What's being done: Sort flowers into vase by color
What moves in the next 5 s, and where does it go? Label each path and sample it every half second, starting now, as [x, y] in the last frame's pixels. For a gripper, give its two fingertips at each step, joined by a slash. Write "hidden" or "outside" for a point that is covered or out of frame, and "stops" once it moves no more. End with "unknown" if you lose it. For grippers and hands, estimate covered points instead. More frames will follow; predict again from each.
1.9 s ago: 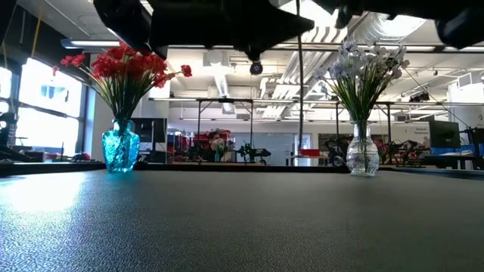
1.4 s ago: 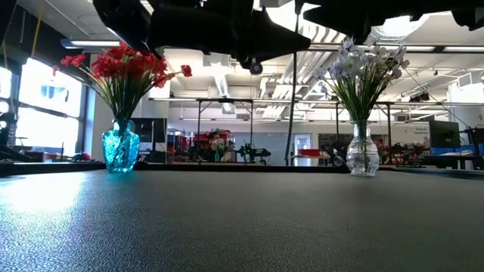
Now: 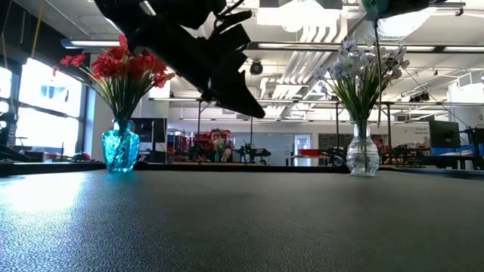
pale blue tulip with long green stem: [377, 41] [360, 49] [357, 51] [356, 67] [359, 82] [362, 97] stops
left gripper: [265, 114]/[262, 117] [265, 115]/[262, 118] [266, 113]/[263, 116] [268, 110]/[265, 114] [269, 109]/[265, 113] [270, 107]/[266, 111] [266, 97]/[262, 101] [262, 87]/[258, 92] [258, 77]/[253, 82] [203, 64]/[200, 69] [148, 50]/[146, 56]
right gripper: [371, 12]/[376, 14] [350, 24]/[356, 26] [348, 25]/[354, 27] [346, 40]/[352, 41] [351, 58]/[357, 60] [355, 77]/[362, 79] [364, 63]/[371, 75] [372, 49]/[379, 70] [380, 36]/[388, 65] [389, 32]/[394, 62] [397, 29]/[400, 59]

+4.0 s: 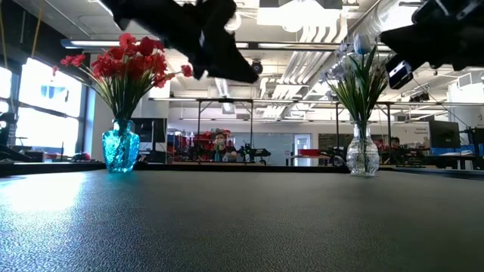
left gripper: [258, 77]/[253, 82] [203, 64]/[200, 69] [148, 50]/[146, 56] [125, 50]/[124, 56] [124, 59]/[122, 65] [123, 66]/[120, 72] stops
right gripper: [380, 36]/[388, 65] [389, 32]/[394, 62] [397, 29]/[400, 59] [394, 45]/[396, 69] [383, 74]/[387, 87] [374, 97]/[379, 102] [376, 93]/[380, 98] [385, 72]/[388, 77] [392, 51]/[394, 57] [389, 55]/[391, 60] [387, 59]/[389, 64]

